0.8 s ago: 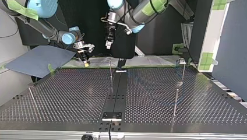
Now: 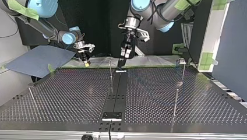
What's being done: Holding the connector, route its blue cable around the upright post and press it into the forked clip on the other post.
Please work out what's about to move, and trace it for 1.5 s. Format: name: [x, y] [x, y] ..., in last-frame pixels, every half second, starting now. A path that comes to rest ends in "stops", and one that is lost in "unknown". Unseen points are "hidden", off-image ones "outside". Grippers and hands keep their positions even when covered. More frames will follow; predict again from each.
robot's left gripper: [125, 56] [131, 48] [136, 39] [141, 30]
robot's right gripper: [88, 64] [87, 64] [82, 64] [77, 68]

